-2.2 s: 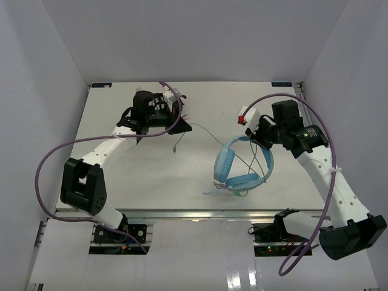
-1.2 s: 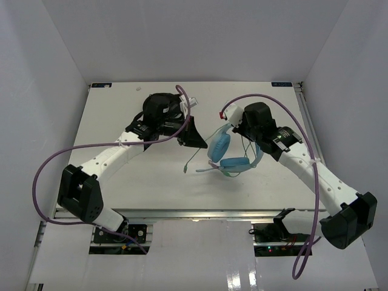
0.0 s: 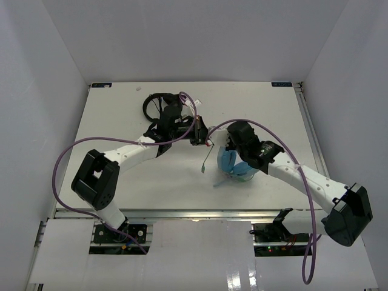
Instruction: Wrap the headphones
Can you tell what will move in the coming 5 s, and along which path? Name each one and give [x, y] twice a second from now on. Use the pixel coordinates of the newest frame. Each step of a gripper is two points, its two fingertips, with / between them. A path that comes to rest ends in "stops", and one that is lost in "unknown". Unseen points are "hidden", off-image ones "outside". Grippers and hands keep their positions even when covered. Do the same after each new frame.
light blue headphones with green cable: [237, 160] [243, 150] [240, 155] [236, 158] [227, 172] [225, 177] [228, 175] [233, 168] [229, 159] [223, 160] [218, 153]
robot's left gripper: [219, 142]/[219, 142] [211, 142]/[211, 142] [209, 147]/[209, 147] [199, 140]/[199, 140] [207, 130]/[207, 130] [217, 140]/[217, 140] [214, 149]/[214, 149] [210, 156]/[210, 156] [209, 131]/[209, 131] [202, 122]/[202, 122] [201, 119]/[201, 119]
robot's right gripper: [244, 132]/[244, 130] [242, 123]/[242, 121] [233, 131]/[232, 129] [226, 134]/[226, 132] [219, 145]/[219, 143] [215, 149]/[215, 147] [220, 149]/[219, 147] [229, 136]/[229, 134] [230, 130]/[230, 127] [231, 133]/[232, 131] [233, 127]/[235, 125]

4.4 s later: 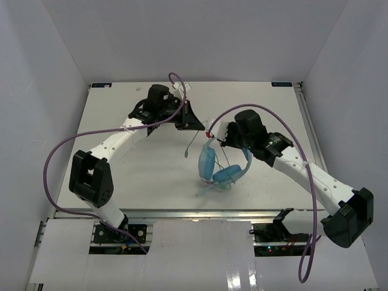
light blue headphones with green cable: [224, 162] [219, 155] [214, 147] [216, 136] [217, 131] [216, 130] [217, 131] [215, 134] [214, 137] [213, 140] [213, 141]
robot's left gripper: [204, 128]/[204, 128] [201, 116]/[201, 116] [209, 124]/[209, 124] [212, 126]/[212, 126] [219, 136]/[219, 136] [215, 143]/[215, 143] [212, 148]/[218, 148] [205, 143]/[214, 145] [185, 157]/[195, 160] [167, 171]/[178, 173] [164, 174]/[175, 176]
robot's right gripper: [228, 135]/[229, 132] [235, 127]/[236, 125] [231, 130]/[233, 128] [237, 125]/[239, 125] [237, 127]/[239, 127] [237, 128]/[239, 128] [239, 131]/[241, 131] [234, 134]/[236, 134] [233, 135]/[234, 135] [230, 138]/[235, 138] [231, 135]/[244, 136]

